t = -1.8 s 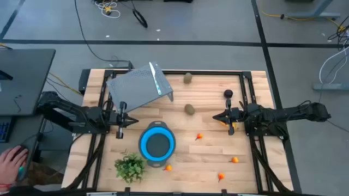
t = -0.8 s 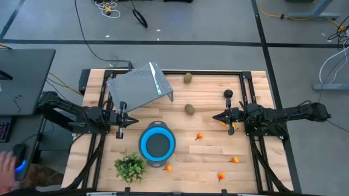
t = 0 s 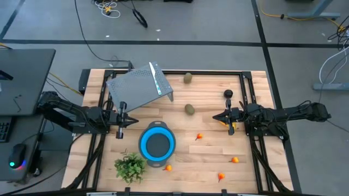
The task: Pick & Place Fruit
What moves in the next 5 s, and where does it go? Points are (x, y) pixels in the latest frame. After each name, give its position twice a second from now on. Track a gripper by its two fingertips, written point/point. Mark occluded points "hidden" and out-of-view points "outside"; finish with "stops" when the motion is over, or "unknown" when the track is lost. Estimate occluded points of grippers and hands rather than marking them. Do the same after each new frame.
robot's right gripper: (213, 117)/(213, 117) (213, 117)/(213, 117) (213, 117)/(213, 117) (213, 117)/(213, 117) (213, 117)/(213, 117) (213, 117)/(213, 117) (213, 117)/(213, 117) (213, 116)/(213, 116) (214, 125)/(214, 125) (213, 136)/(213, 136) (205, 139)/(205, 138)

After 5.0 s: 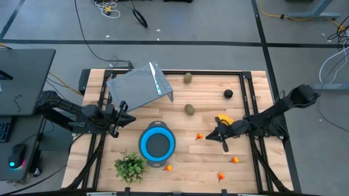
robot's left gripper: (136, 119)/(136, 119) (140, 120)/(140, 122) (141, 116)/(140, 119) (140, 118)/(140, 120) (148, 117)/(147, 123) (157, 124)/(158, 132) (147, 132)/(144, 139) (146, 137)/(141, 143) (145, 139)/(138, 144) (144, 140)/(137, 146) (143, 143)/(140, 146)
robot's right gripper: (205, 139)/(205, 138) (199, 139)/(199, 134) (199, 137)/(199, 132) (200, 139)/(199, 134) (199, 136)/(199, 131) (199, 137)/(199, 132) stops

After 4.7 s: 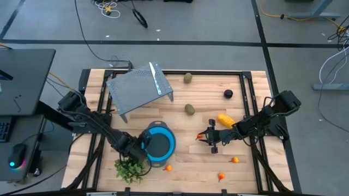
blue and grey colander: (157, 144) (163, 140) (169, 137) (166, 124) (153, 99) (142, 85) (136, 84) (135, 84) stops
robot's left gripper: (147, 140)/(140, 144) (142, 144)/(142, 145) (151, 142)/(151, 143) (157, 137)/(156, 137) (141, 112)/(141, 113) (135, 100)/(136, 101) (132, 96)/(132, 98) (132, 94)/(132, 96) (129, 96)/(129, 99) (130, 96)/(130, 99) (132, 93)/(134, 102)

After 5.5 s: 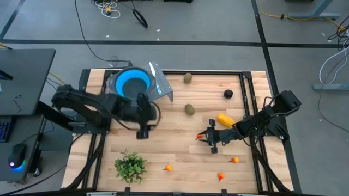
small orange-red fruit: (168, 168) (168, 168) (168, 168) hidden hidden hidden hidden hidden hidden (145, 92) hidden
robot's left gripper: (155, 115)/(155, 125) (166, 147)/(164, 157) (168, 158)/(167, 170) (169, 162)/(167, 175) (168, 161)/(167, 173) (169, 160)/(169, 172) (169, 161)/(168, 170) (168, 162)/(168, 168) (169, 152)/(169, 158) (154, 102)/(156, 108) (135, 76)/(139, 81)

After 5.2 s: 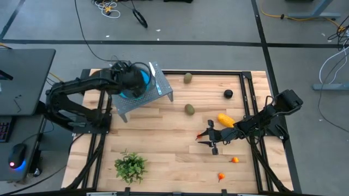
small orange-red fruit: (200, 136) (200, 136) (200, 136) (200, 136) (199, 136) (198, 137) (196, 137) (191, 137) (177, 137) stops
robot's left gripper: (133, 73)/(137, 78) (133, 74)/(139, 82) (154, 88)/(159, 98) (165, 116)/(168, 127) (166, 126)/(169, 136) (166, 127)/(168, 137) (166, 127)/(168, 138) (170, 132)/(169, 143) (174, 139)/(171, 147) (176, 137)/(174, 145) (179, 135)/(177, 142)
robot's right gripper: (198, 142)/(197, 137) (198, 142)/(197, 137) (197, 142)/(196, 137) (198, 138)/(198, 131) (199, 140)/(198, 131) (198, 140)/(198, 132) (198, 139)/(198, 133) (189, 140)/(189, 134) (175, 140)/(175, 135) stops

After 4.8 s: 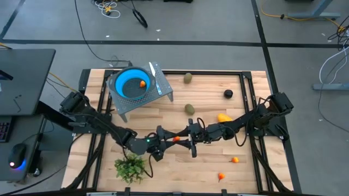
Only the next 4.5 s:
robot's right gripper: (174, 141)/(174, 136) (174, 141)/(174, 135) (174, 140)/(173, 135) (174, 140)/(174, 135) (174, 140)/(173, 135) (174, 140)/(173, 135) (174, 140)/(174, 135) (174, 142)/(174, 133) (176, 143)/(176, 133) (186, 151)/(186, 141)

